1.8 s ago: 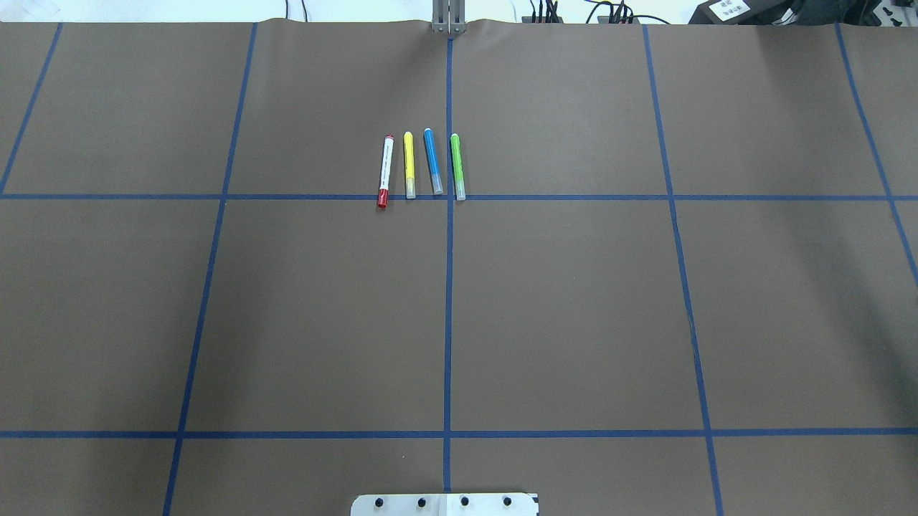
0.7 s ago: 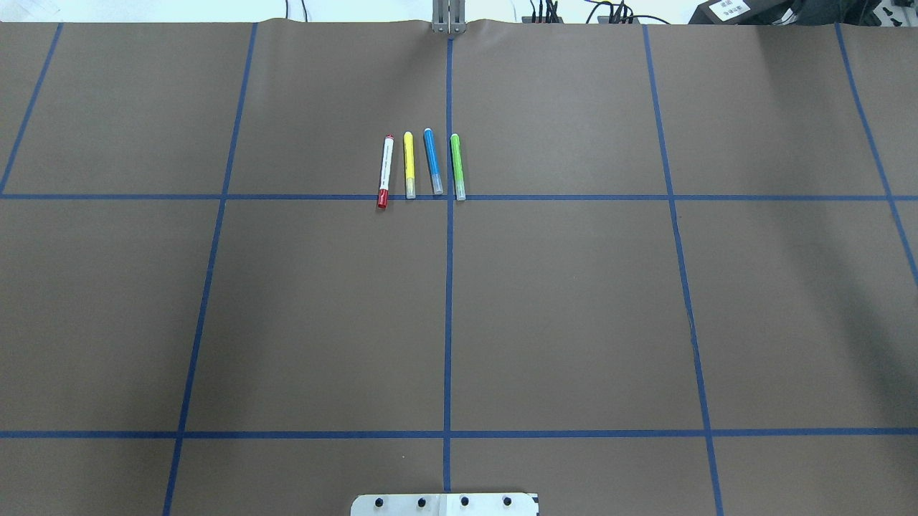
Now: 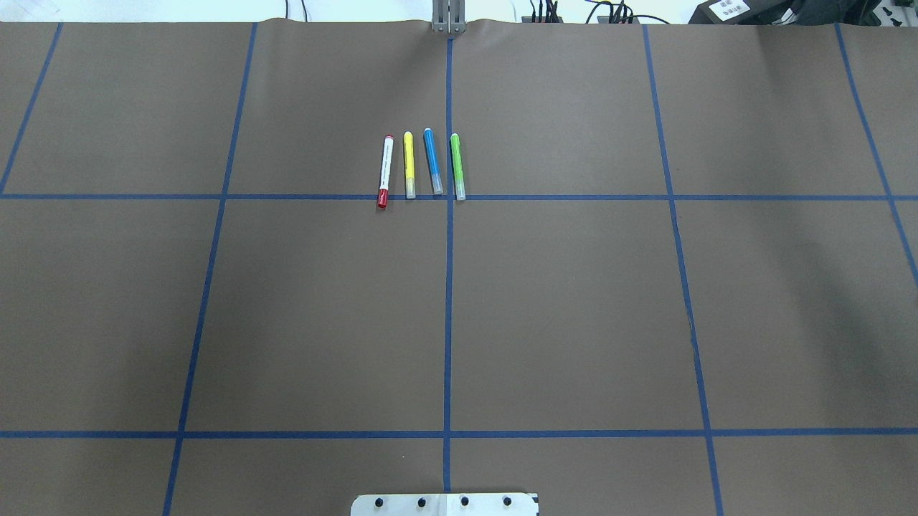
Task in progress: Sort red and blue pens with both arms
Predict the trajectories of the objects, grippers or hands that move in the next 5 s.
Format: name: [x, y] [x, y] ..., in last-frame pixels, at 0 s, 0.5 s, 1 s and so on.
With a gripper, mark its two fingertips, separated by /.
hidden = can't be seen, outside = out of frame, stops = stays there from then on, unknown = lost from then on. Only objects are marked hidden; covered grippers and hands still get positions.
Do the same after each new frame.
left gripper: outside outside [84, 127]/[57, 113] [204, 140]/[172, 122] [306, 152]/[272, 139] [402, 164]/[367, 157] [400, 178]/[369, 174] [398, 185]/[370, 182] [391, 187]/[377, 186] [388, 179]/[378, 178] [387, 168]/[377, 167]

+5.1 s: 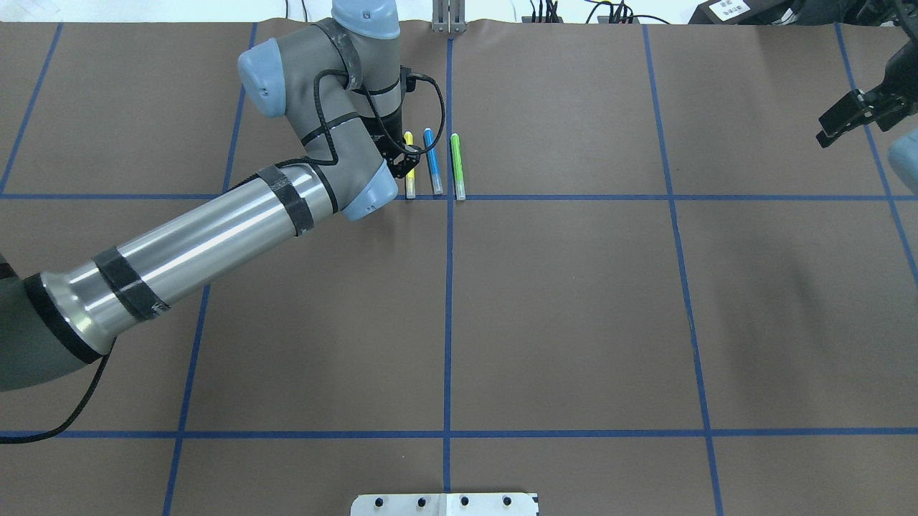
left gripper: [387, 166]/[377, 165] [270, 209]/[261, 205] [152, 251]/[144, 245] [65, 282]/[57, 275] outside outside outside outside outside outside outside

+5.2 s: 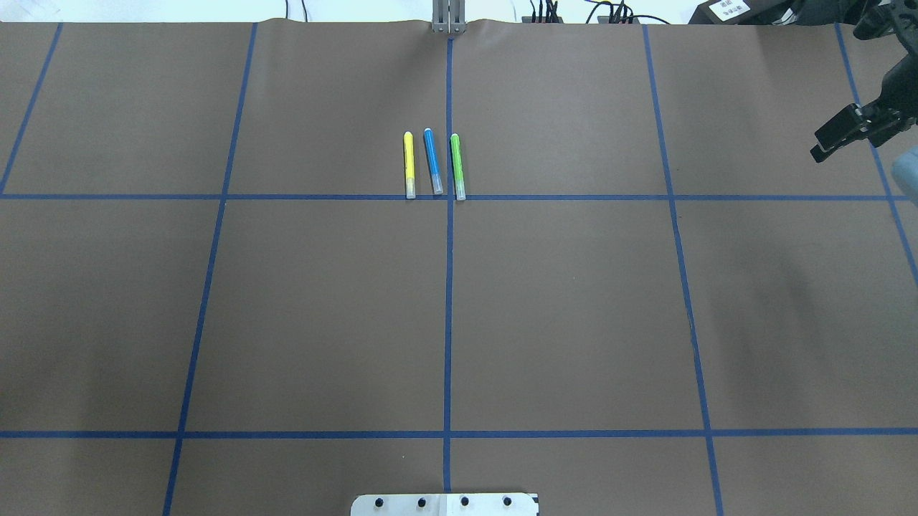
right gripper: [875, 145]/[902, 126] [875, 145]/[902, 126] [873, 145]/[900, 126] [871, 145]/[898, 126] [826, 132]/[855, 115] [731, 126]/[761, 112] [629, 121]/[662, 110] [522, 135]/[556, 130] [432, 140]/[464, 140] [426, 172]/[451, 170] [425, 178]/[447, 177]

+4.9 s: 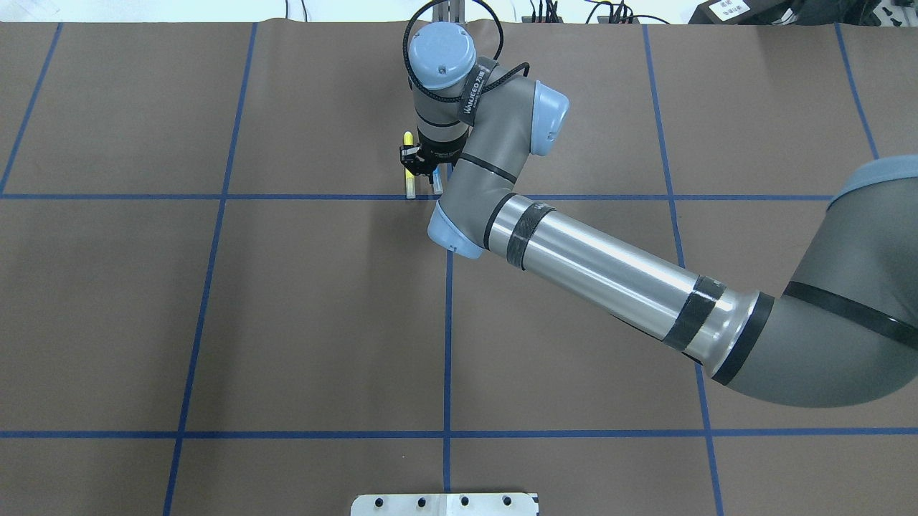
blue pen: [433, 161] [433, 161] [433, 161] [433, 161] hidden hidden hidden hidden hidden [774, 214] [871, 269]
right gripper: [425, 178]/[448, 176] [425, 183]/[445, 182] [429, 184]/[442, 182] [430, 185]/[440, 183] [430, 170]/[440, 168] [429, 154]/[439, 153] [429, 138]/[439, 137] [546, 168]/[555, 165] [669, 201]/[677, 195] [803, 245]/[810, 237] [912, 301]/[917, 292]

